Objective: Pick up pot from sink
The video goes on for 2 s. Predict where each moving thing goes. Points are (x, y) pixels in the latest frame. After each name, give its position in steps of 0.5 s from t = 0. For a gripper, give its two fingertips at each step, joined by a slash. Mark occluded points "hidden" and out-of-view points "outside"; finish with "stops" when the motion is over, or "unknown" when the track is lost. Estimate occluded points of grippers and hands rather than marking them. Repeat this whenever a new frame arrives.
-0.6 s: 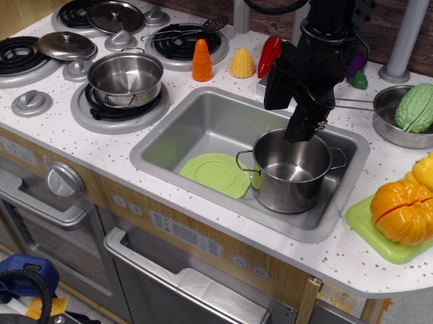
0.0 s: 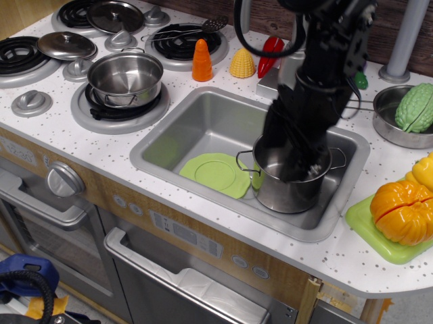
tall steel pot: (290, 170) (290, 171) (289, 172) (283, 173) (264, 176)
green plate: (215, 176) (215, 176) (215, 176) (213, 175) (205, 173)
black gripper: (272, 144)/(289, 177) (273, 168)/(288, 200) (274, 181)/(286, 211) (275, 189)/(283, 214) (276, 205)/(279, 211)

